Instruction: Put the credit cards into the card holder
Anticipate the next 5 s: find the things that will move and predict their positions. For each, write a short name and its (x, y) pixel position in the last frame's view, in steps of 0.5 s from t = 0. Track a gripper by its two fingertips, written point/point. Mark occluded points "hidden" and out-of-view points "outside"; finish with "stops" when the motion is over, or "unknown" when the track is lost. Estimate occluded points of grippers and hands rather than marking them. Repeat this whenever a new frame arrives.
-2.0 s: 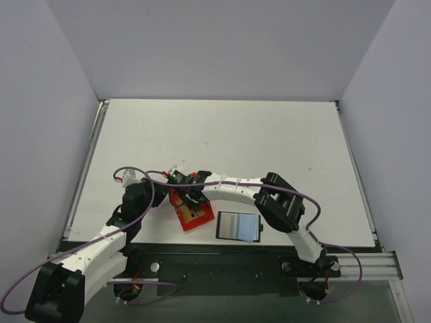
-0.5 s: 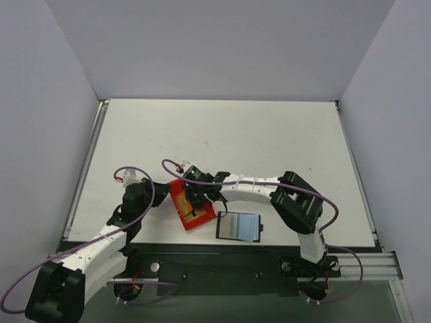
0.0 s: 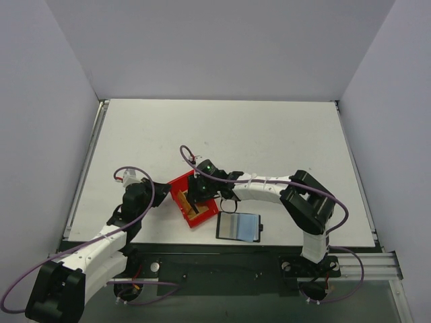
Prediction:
robot's left gripper: (168, 188)/(170, 186) (168, 188)/(170, 186) (169, 187)/(171, 185) (170, 185)/(172, 183) (170, 183)/(172, 182) (170, 183)/(173, 181) (172, 184)/(174, 183) (172, 184)/(174, 183) (172, 183)/(174, 182) (172, 180)/(174, 178) (175, 181)/(178, 180)
robot's right gripper: (187, 200)/(190, 199) (182, 199)/(187, 198) (180, 197)/(187, 196) (180, 193)/(188, 192) (177, 192)/(185, 192) (175, 192)/(183, 193) (180, 192)/(189, 193) (182, 191)/(191, 192) (179, 190)/(188, 191) (178, 187)/(186, 188) (183, 193)/(190, 194)

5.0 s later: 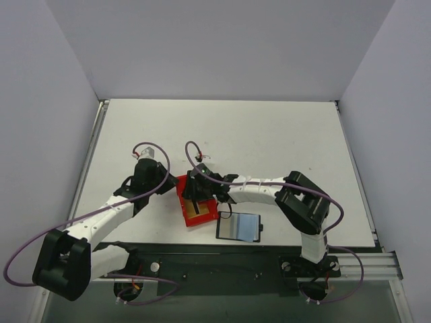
red plastic bin: (197, 199) (199, 199) (201, 199) (203, 199) (202, 199) (202, 200) (202, 200) (202, 200) (203, 201) (191, 193) (181, 186)
gold credit card: (191, 205) (193, 205) (195, 205) (197, 204) (197, 204) (196, 203) (195, 202) (195, 205) (196, 207) (205, 192) (220, 184)
gold card with black stripe: (199, 205) (200, 205) (202, 205) (204, 205) (204, 205) (205, 205) (205, 205) (205, 205) (208, 207) (195, 196) (185, 188)
robot's left gripper: (175, 182)/(178, 180) (177, 181)/(180, 180) (181, 179)/(184, 178) (182, 180)/(185, 178) (183, 179)/(185, 178) (183, 179)/(186, 178) (183, 179)/(185, 178) (183, 179)/(185, 178) (182, 182)/(185, 181) (171, 179)/(173, 178) (144, 172)/(147, 169)
robot's right gripper: (184, 194)/(191, 195) (187, 193)/(195, 193) (191, 188)/(200, 189) (191, 186)/(200, 188) (190, 185)/(198, 189) (188, 182)/(196, 187) (188, 186)/(194, 190) (192, 195)/(194, 196) (193, 199)/(193, 199) (203, 180)/(203, 180) (229, 171)/(229, 171)

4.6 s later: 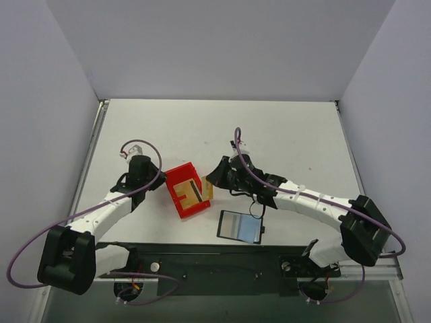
red plastic bin: (187, 190) (179, 185) (171, 179) stops
gold credit card: (207, 188) (224, 182) (241, 177) (234, 171) (227, 167) (228, 167) (230, 168) (231, 168) (231, 167) (232, 168) (234, 170)
gold card with black stripe: (191, 192) (183, 187) (175, 181) stops
robot's left gripper: (163, 177)/(165, 175) (141, 176)/(150, 166) (140, 167)/(152, 154) (181, 164)/(191, 156) (209, 165)/(214, 160) (221, 170)/(223, 168) (226, 168)/(226, 168) (227, 168)/(227, 168) (226, 166)/(226, 166) (228, 168)/(228, 168) (230, 169)/(230, 169)
robot's right gripper: (207, 177)/(207, 177) (233, 169)/(233, 169) (247, 169)/(247, 169) (241, 162)/(241, 162) (227, 156)/(227, 156) (229, 158)/(229, 158) (230, 158)/(230, 158) (230, 160)/(230, 162) (232, 168)/(232, 168) (234, 170)/(234, 171) (236, 170)/(236, 170)

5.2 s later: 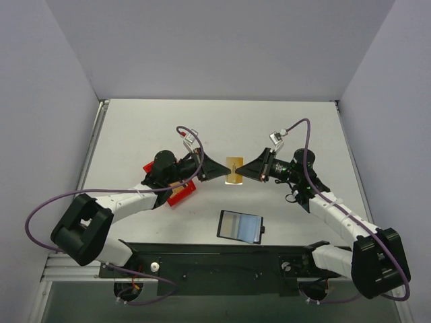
gold credit card: (234, 171) (246, 186) (251, 206) (247, 215) (245, 218) (244, 223) (241, 224) (240, 226) (241, 228) (244, 230) (246, 231)
robot's left gripper: (230, 170)/(230, 169) (216, 167)/(225, 166) (219, 190)/(222, 190) (214, 209)/(214, 209) (214, 217)/(214, 217) (214, 224)/(214, 224) (218, 224)/(218, 224) stops
robot's right gripper: (236, 171)/(236, 171) (257, 175)/(257, 175) (251, 208)/(251, 208) (249, 220)/(249, 220) (245, 219)/(245, 219) (244, 224)/(244, 224) (242, 224)/(242, 224) (239, 225)/(239, 225) (240, 230)/(240, 230) (239, 230)/(239, 230) (245, 232)/(245, 232)

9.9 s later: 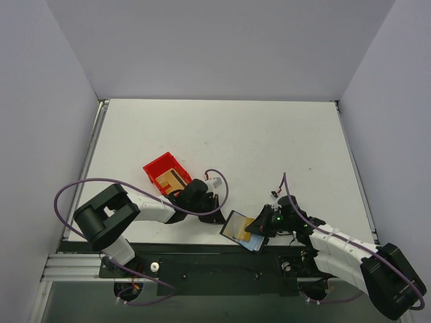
gold credit card: (246, 229) (242, 229) (239, 225) (236, 217) (233, 211) (235, 213) (237, 213) (238, 213) (237, 213) (237, 214) (235, 216)
black card holder with clear sleeves: (244, 231) (243, 231) (241, 228) (237, 220) (232, 216) stops
robot's left gripper: (225, 222)/(225, 222) (225, 221)/(225, 221) (225, 221)/(225, 221) (214, 220)/(214, 220) (208, 215)/(208, 215) (209, 219)/(209, 219) stops
robot's right gripper: (246, 230)/(246, 230) (240, 229)/(240, 229) (241, 228)/(241, 228) (236, 215)/(236, 215) (231, 215)/(231, 215) (237, 211)/(237, 211) (238, 211)/(238, 211) (238, 216)/(238, 216) (237, 213)/(237, 213) stops

